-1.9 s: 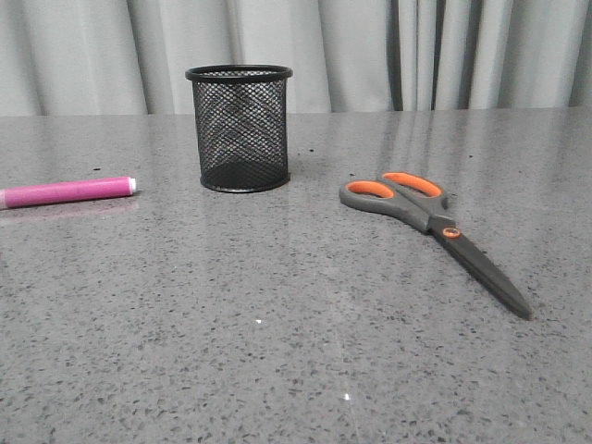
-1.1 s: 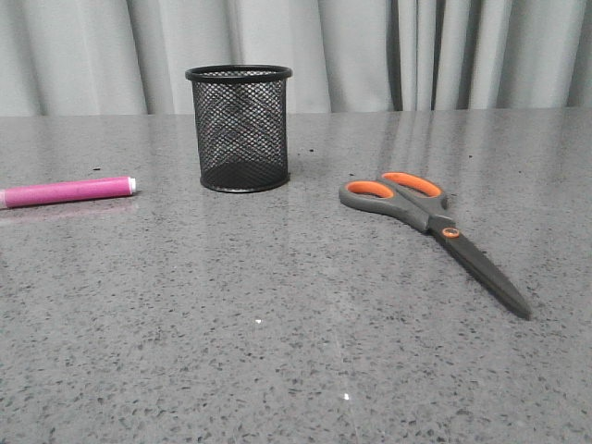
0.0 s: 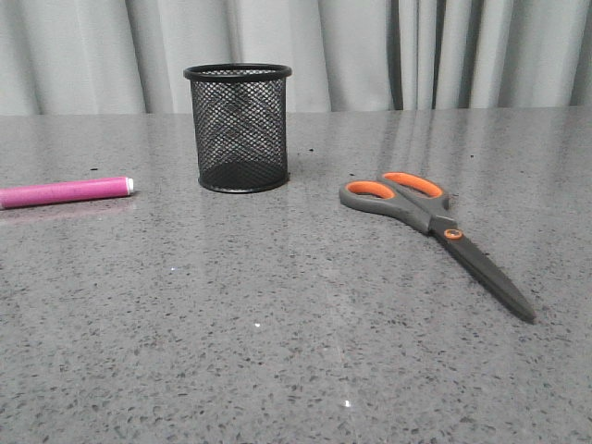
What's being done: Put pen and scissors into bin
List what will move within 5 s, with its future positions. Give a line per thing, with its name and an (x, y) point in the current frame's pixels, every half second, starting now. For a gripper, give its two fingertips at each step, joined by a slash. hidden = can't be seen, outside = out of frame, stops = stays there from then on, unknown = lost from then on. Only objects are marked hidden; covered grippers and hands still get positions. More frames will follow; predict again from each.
pink pen: (59, 192) (59, 192) (59, 192) (59, 192) (59, 192) (58, 180) (56, 168) (105, 16) (221, 4) (253, 33) (248, 90)
robot's left gripper: outside outside outside (79, 126)/(70, 153) (86, 184)/(79, 206) (108, 225)/(103, 246) (113, 198)/(113, 203) outside outside (304, 12)/(311, 11) (272, 12)/(303, 9)

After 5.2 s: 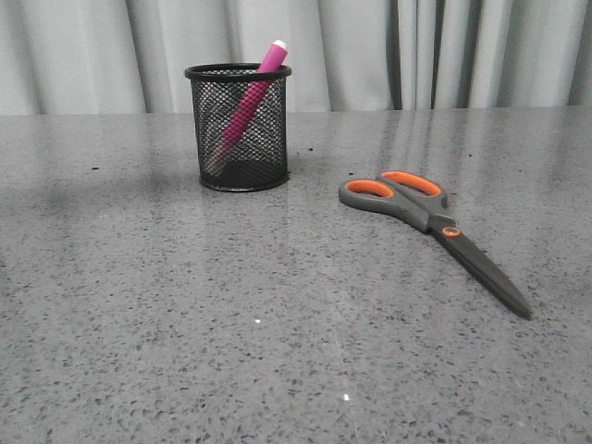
grey and orange scissors: (434, 228) (434, 228) (434, 228) (434, 228) (434, 228) (433, 223) (432, 218) (366, 151) (296, 80) (226, 9) (234, 33)
robot's right gripper: outside (476, 60)/(553, 55) (423, 142)/(496, 135) (389, 212)/(456, 205) (395, 221)/(458, 216) (407, 232)/(451, 226) (413, 225)/(442, 221) outside outside outside outside

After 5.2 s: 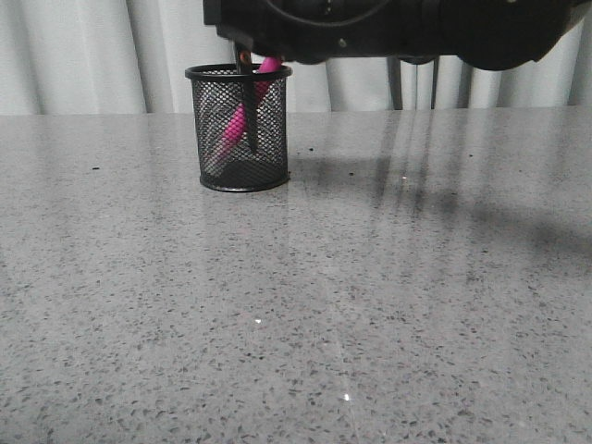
grey and orange scissors: (240, 46) (240, 62) (238, 64) (224, 70) (213, 75) stops
robot's right gripper: (224, 24)/(245, 25) (223, 49)/(244, 49) (217, 48)/(238, 49) (209, 48)/(242, 49) (197, 39)/(234, 41) outside outside stops

